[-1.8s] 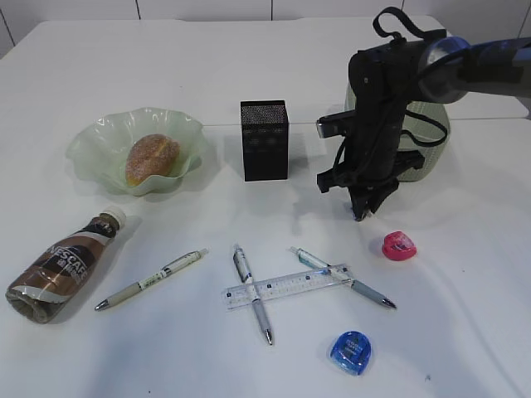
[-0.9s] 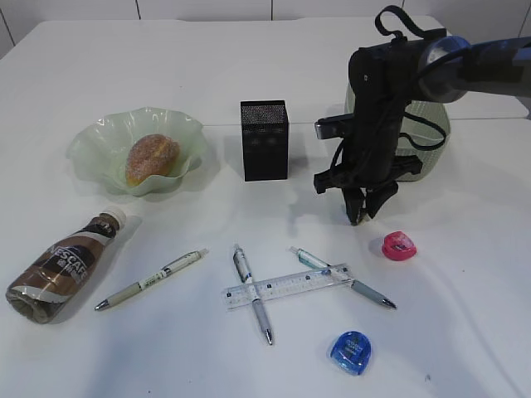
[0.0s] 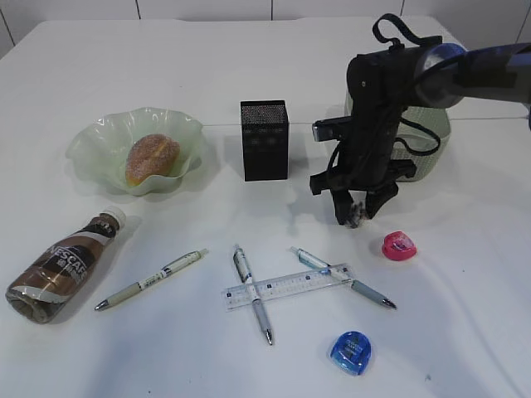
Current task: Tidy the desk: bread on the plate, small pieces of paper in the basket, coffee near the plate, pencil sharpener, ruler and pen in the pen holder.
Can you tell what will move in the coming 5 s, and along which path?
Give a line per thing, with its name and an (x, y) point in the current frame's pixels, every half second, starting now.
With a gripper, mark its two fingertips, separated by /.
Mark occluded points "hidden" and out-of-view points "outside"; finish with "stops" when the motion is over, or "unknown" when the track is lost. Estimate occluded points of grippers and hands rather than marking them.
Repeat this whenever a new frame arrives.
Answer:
small crumpled paper piece: (358, 215) (358, 216) (360, 220) (351, 208) (345, 196) (340, 168) (355, 141) (373, 119) (393, 102) (410, 91) hidden
robot's right gripper: (342, 218)/(369, 212) (344, 218)/(367, 214) (351, 217)/(361, 215) (344, 203)/(352, 201) (338, 194)/(346, 193) (333, 163)/(342, 162) (340, 141)/(349, 140) (364, 109)/(374, 108) (390, 95)/(399, 95) (406, 95)/(415, 95) (391, 107)/(423, 107)

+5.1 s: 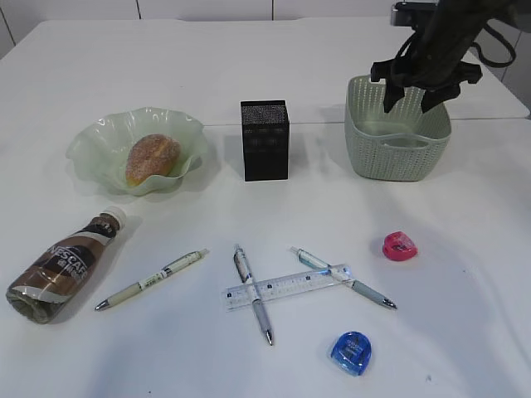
robot's left gripper: outside outside outside outside/(20, 6) (39, 101)/(83, 101) (55, 174)/(96, 177) (58, 218)/(98, 222) (67, 244)/(105, 250) (65, 246)/(103, 253) (65, 251)/(102, 259) (63, 254)/(96, 262)
robot's right gripper: (390, 107)/(423, 107) (409, 69)/(447, 69) outside (515, 11)/outside outside outside outside stops

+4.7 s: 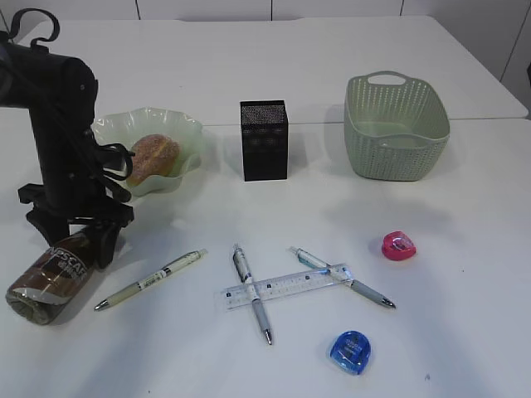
brown Nescafe coffee bottle: (63, 268) (61, 267) (60, 266) (66, 249) (59, 220) (42, 163) (33, 126) (36, 123) (48, 113) (57, 117) (72, 142)
robot's left gripper: (65, 255)/(102, 263) (64, 254)/(96, 262) (68, 255)/(90, 260) (81, 247)/(104, 250) (71, 208)/(95, 211) (49, 162)/(75, 166) (26, 71)/(53, 74) (26, 99)/(53, 103) (38, 91)/(64, 93) (43, 95)/(69, 97) (63, 124)/(88, 126)

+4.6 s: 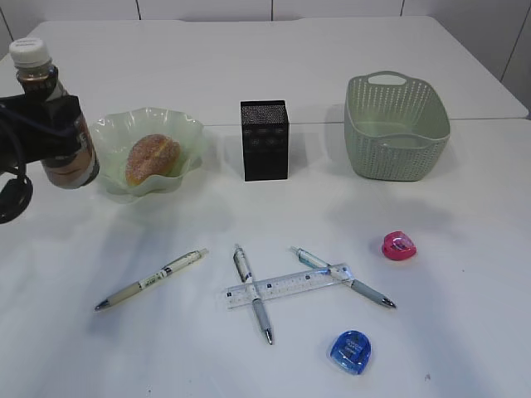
brown Nescafe coffee bottle: (59, 119) (75, 148) (90, 178) (93, 183) (96, 188) stops
robot's left gripper: (45, 101)/(71, 103) (70, 140)/(94, 142) (79, 161)/(102, 163) (87, 175)/(110, 177) (86, 174)/(112, 176) (81, 168)/(115, 171) (76, 153)/(111, 156) (68, 139)/(105, 143) (56, 119)/(94, 123) (49, 94)/(89, 98) (22, 62)/(64, 65)

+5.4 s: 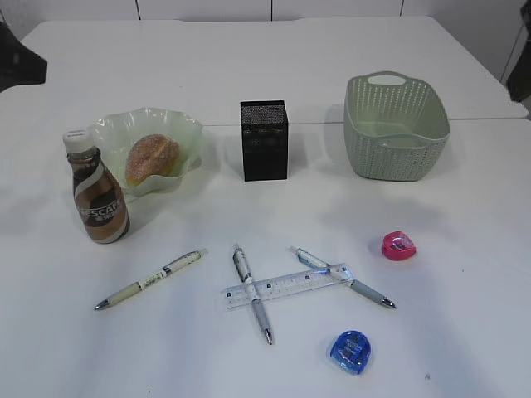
robot's left gripper: outside/(36, 70) outside outside outside outside outside outside stops
robot's right gripper: (516, 88)/outside (434, 150)/(482, 145) (414, 200)/(458, 194) (399, 227)/(440, 221) (392, 223)/(430, 215) (390, 240)/(426, 231) (385, 237)/(421, 229) (382, 239)/(418, 231) (383, 250)/(418, 242) stops

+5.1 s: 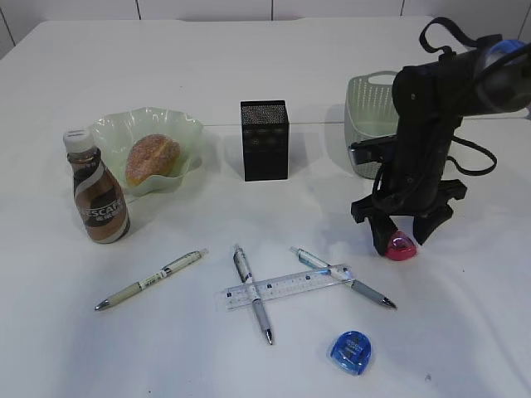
pink pencil sharpener: (399, 246) (399, 246) (399, 246) (399, 246) (399, 246) (400, 242) (397, 230) (380, 205) (360, 159) (335, 121) (310, 91)
robot's right gripper: (382, 251)/(417, 242) (381, 247)/(415, 238) (382, 249)/(416, 241) (381, 250)/(416, 242) (381, 254)/(415, 246) (385, 253)/(411, 247) (386, 236)/(412, 230) (367, 217)/(393, 213) (347, 167)/(373, 165) (325, 127)/(350, 124) (302, 93)/(327, 90)

